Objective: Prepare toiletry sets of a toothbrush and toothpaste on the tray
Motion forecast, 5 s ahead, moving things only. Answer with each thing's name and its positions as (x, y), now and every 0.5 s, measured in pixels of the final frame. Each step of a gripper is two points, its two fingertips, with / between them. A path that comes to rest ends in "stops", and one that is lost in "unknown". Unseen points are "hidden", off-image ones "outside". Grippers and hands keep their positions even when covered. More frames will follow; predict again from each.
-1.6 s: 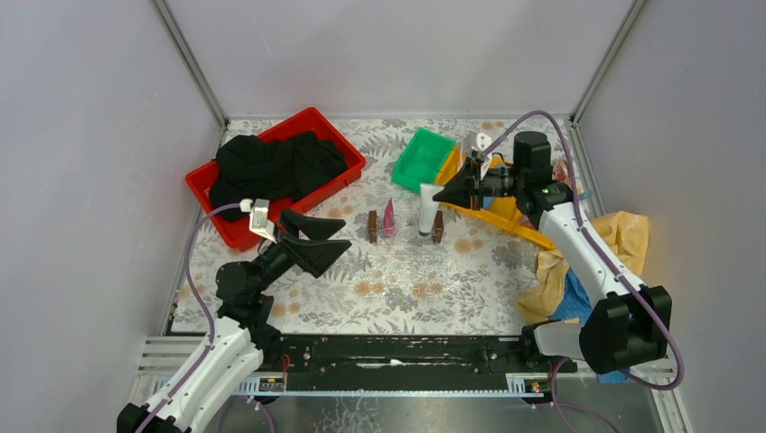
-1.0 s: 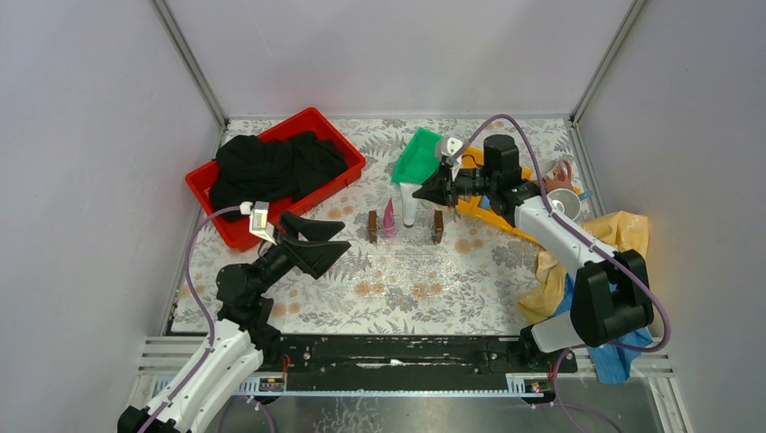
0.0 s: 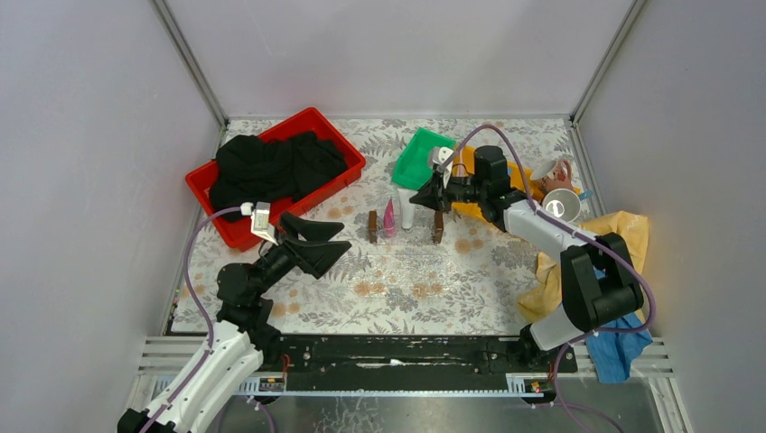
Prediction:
robot's left gripper: (345, 224)/(351, 240) (345, 224)/(351, 240) (341, 227)/(349, 241) (328, 227)/(336, 239) (325, 226)/(336, 236) (323, 216)/(341, 220) (328, 210)/(347, 213) stops
robot's right gripper: (410, 199)/(410, 198) (407, 216)/(412, 199) (435, 198)/(444, 173) (462, 194)/(478, 177) (479, 175)/(499, 168) (497, 172)/(513, 172) (491, 180)/(507, 183) (483, 174)/(508, 183) (479, 173)/(503, 185) (479, 174)/(501, 186) (483, 167)/(499, 175)

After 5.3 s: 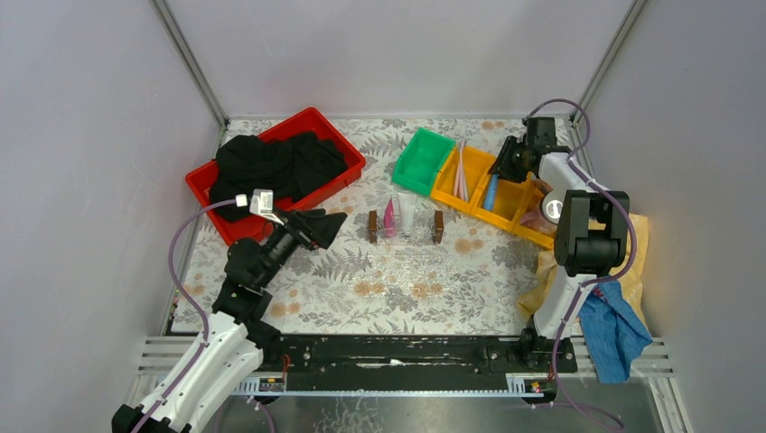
blue toothpaste tube: (491, 191) (494, 187) (497, 182) (494, 175) (484, 166) (471, 180) (459, 197) (449, 212) (444, 218) (435, 230) (429, 236)
robot's left gripper: (326, 208)/(345, 211) (326, 208)/(345, 211) (331, 207)/(349, 212) (346, 200)/(355, 214) (368, 209)/(372, 225) (389, 211)/(395, 227) (411, 211)/(420, 229) (445, 209)/(455, 222) (453, 221)/(453, 221) (440, 241)/(440, 242) (435, 245)/(435, 246)
robot's right gripper: (489, 172)/(499, 176) (494, 171)/(498, 173) (501, 170)/(503, 170) (509, 148)/(511, 148) (492, 148)/(494, 148) (474, 160)/(474, 160) (465, 177)/(465, 177) (452, 192)/(452, 191) (450, 197)/(449, 192) (439, 224)/(437, 201) (435, 229)/(435, 215)

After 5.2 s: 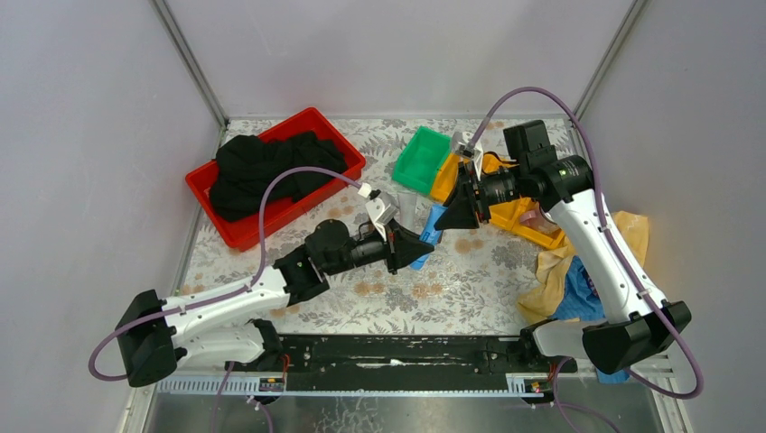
blue toothpaste tube: (427, 236) (427, 230) (431, 207) (430, 202) (427, 208) (425, 215) stops
robot's left gripper: (433, 243)/(434, 244) (406, 232)/(426, 256) (347, 235)/(374, 247) (344, 237)/(372, 246) (344, 236)/(372, 246) (344, 236)/(371, 245) (344, 234)/(372, 244) (357, 213)/(380, 228) (327, 147)/(354, 154) (324, 182)/(350, 190) (320, 182)/(346, 191)
robot's right gripper: (435, 225)/(434, 219) (434, 220)/(434, 219) (435, 199)/(435, 198) (433, 193)/(434, 192) (431, 199)/(431, 198) (425, 206)/(426, 205) (422, 217)/(428, 203) (446, 192)/(459, 174) (453, 161)/(469, 154) (458, 169)/(474, 161) (515, 168)/(539, 155)

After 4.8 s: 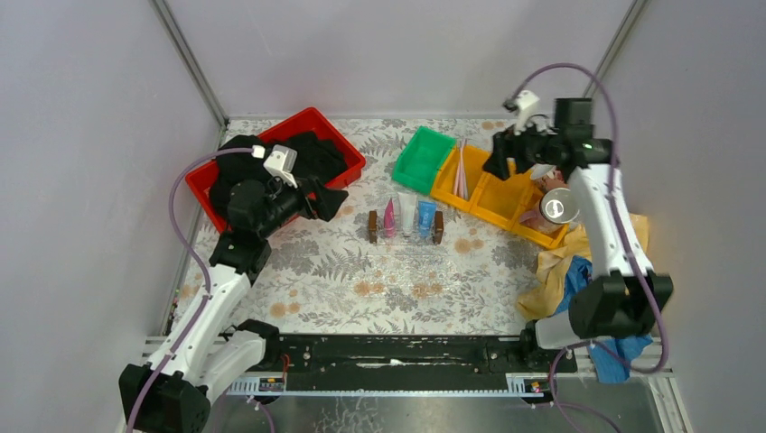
blue mug with white interior: (559, 207) (559, 207) (559, 207) (559, 207) (559, 207) (559, 207) (559, 207) (558, 206) (555, 203) (545, 200) (536, 197)
robot's left gripper: (320, 181)/(347, 190) (320, 183)/(345, 192) (320, 183)/(345, 192) (319, 183)/(345, 192) (318, 183)/(344, 191) (318, 183)/(344, 192) (318, 183)/(344, 192) (318, 184)/(343, 192) (318, 184)/(343, 192) (320, 185)/(345, 195) (336, 188)/(353, 206)
robot's right gripper: (483, 168)/(502, 154) (537, 184)/(566, 172) (538, 187)/(566, 173) (540, 187)/(567, 171) (552, 187)/(576, 165) (569, 196)/(584, 177) (567, 196)/(575, 186) (564, 196)/(567, 192) (567, 189)/(567, 188) (571, 176)/(572, 175) (544, 182)/(545, 181)

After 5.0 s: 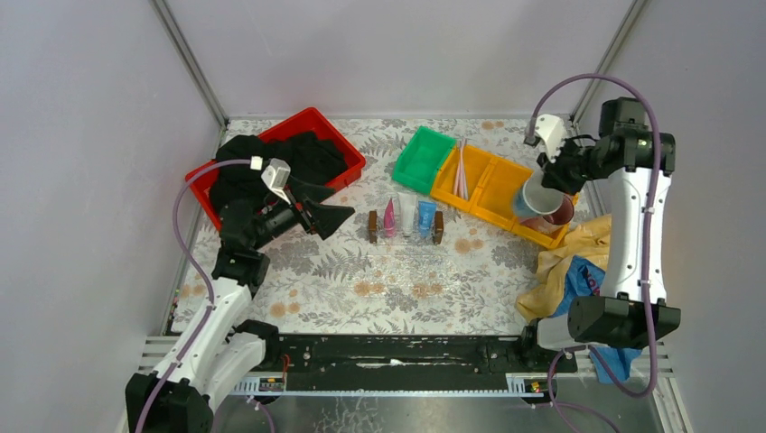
blue mug with white interior: (536, 197) (476, 232) (421, 264) (396, 265) (374, 265) (364, 265) stops
robot's left gripper: (336, 188)/(353, 206) (329, 204)/(343, 212) (302, 212)/(323, 211) (298, 222)/(319, 219) (282, 227)/(306, 224) (279, 230)/(303, 228) (279, 230)/(303, 228) (286, 233)/(309, 232) (311, 250)/(329, 241) (322, 263)/(335, 252) (327, 263)/(340, 252)
robot's right gripper: (543, 183)/(543, 182) (466, 222)/(466, 221) (420, 247)/(420, 246) (402, 255)/(402, 254) (382, 256)/(382, 256) (373, 253)/(374, 252) (372, 256)/(376, 253) (365, 254)/(378, 242) (397, 285)/(398, 256) (393, 284)/(386, 253) (392, 285)/(386, 257)

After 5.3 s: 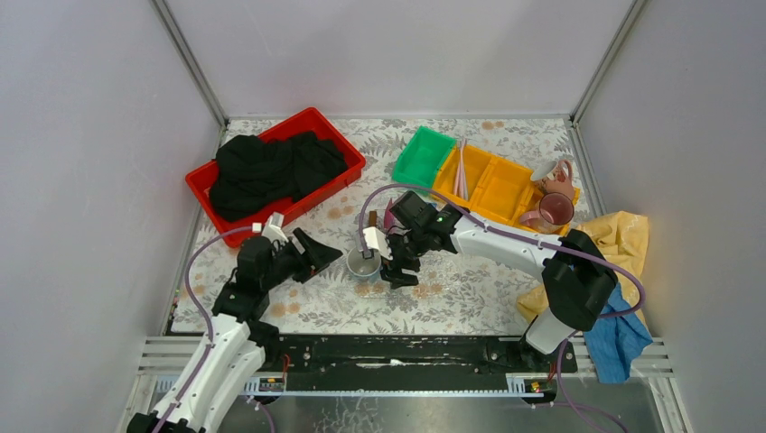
robot's left gripper: (331, 262)/(343, 252) (338, 266)/(351, 256) (340, 266)/(353, 256) (349, 270)/(362, 261) (349, 271)/(364, 262) (349, 268)/(364, 259) (337, 256)/(356, 248) (326, 207)/(352, 210) (338, 188)/(367, 201) (327, 192)/(356, 205) (326, 191)/(355, 204)
robot's right gripper: (392, 287)/(387, 262) (389, 296)/(384, 274) (388, 304)/(384, 279) (396, 300)/(394, 281) (392, 299)/(392, 295) (390, 299)/(389, 295) (408, 295)/(405, 276) (450, 231)/(460, 198) (525, 177)/(558, 162) (552, 147)/(584, 143) (551, 162)/(568, 159)

